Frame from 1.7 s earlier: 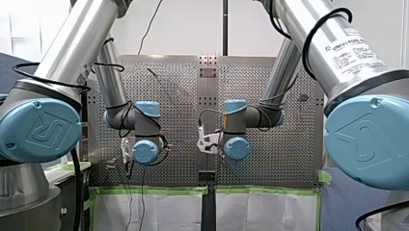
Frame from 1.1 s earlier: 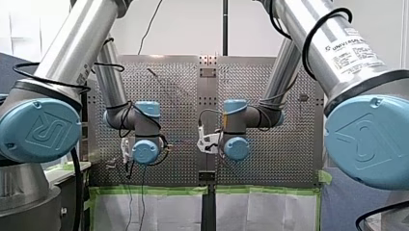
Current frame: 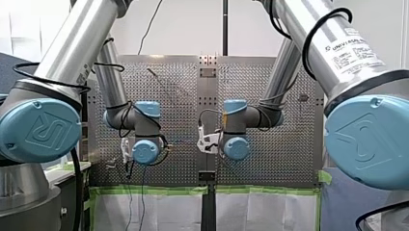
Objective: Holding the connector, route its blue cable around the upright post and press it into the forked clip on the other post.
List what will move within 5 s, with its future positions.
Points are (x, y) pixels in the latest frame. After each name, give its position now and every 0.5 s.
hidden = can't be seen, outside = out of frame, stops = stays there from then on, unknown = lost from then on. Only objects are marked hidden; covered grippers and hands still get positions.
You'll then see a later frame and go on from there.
blue cable with connector: (150, 160) (150, 160) (150, 160) (150, 160) (150, 160) (150, 160) (151, 161) (153, 164) (153, 160) (150, 153) (148, 147)
robot's left gripper: (161, 141) (161, 141) (161, 141) (161, 141) (161, 141) (161, 141) (162, 139) (175, 131) (172, 131) (166, 118) (164, 105)
robot's right gripper: (219, 136) (219, 136) (219, 136) (219, 136) (219, 136) (219, 136) (219, 137) (215, 153) (219, 151) (220, 133) (215, 109)

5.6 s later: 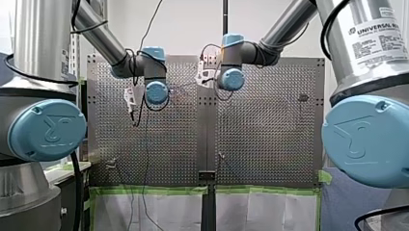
blue cable with connector: (146, 140) (141, 135) (137, 133) (134, 131) (133, 134) (133, 137) (132, 140) (137, 144) (139, 148) (141, 151) (145, 153)
robot's left gripper: (157, 93) (151, 71) (144, 55) (138, 50) (130, 57) (127, 62) (131, 71) (136, 73) (140, 81) (141, 84) (142, 84)
robot's right gripper: (215, 80) (213, 60) (208, 60) (204, 49) (203, 52) (200, 56) (201, 58) (200, 67) (199, 72) (198, 84) (198, 102)

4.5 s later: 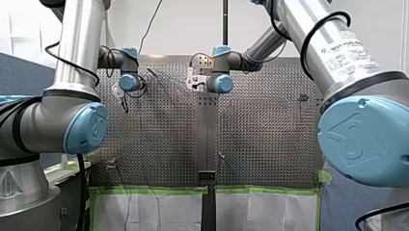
blue cable with connector: (141, 151) (145, 153) (150, 155) (154, 158) (157, 160) (159, 161) (161, 162) (162, 161) (162, 157) (161, 152) (161, 150)
robot's left gripper: (141, 84) (142, 84) (145, 92) stops
robot's right gripper: (198, 84) (198, 102) (200, 118) (202, 126) (202, 148) (203, 165) (211, 188) (225, 210) (231, 200) (236, 185) (240, 174)

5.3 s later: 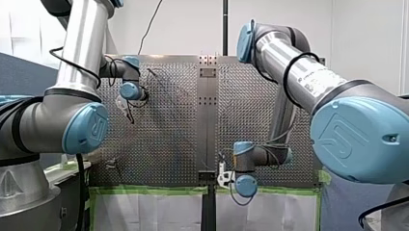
blue cable with connector: (161, 148) (161, 146) (161, 145) (162, 143) (162, 141) stops
robot's left gripper: (144, 95) (143, 95) (143, 96) (140, 100) (125, 106) (120, 102) (119, 88) (123, 63) (133, 34) (140, 46) (144, 50)
robot's right gripper: (243, 175) (248, 170) (247, 168) stops

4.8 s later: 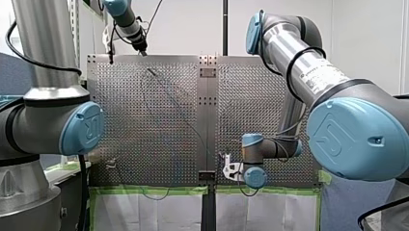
robot's left gripper: (143, 50) (146, 56) (140, 58) (133, 60) (129, 61) (134, 59) (147, 59) (155, 68) (166, 68) (166, 74) (163, 77)

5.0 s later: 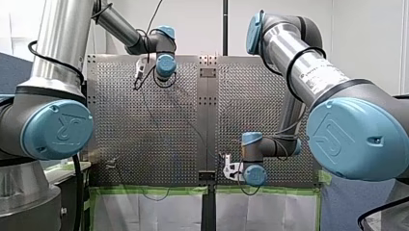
robot's left gripper: (163, 77) (166, 81) (173, 99) (174, 116) (177, 130) (178, 132) (185, 142) (191, 155) (197, 160) (203, 160) (207, 165)

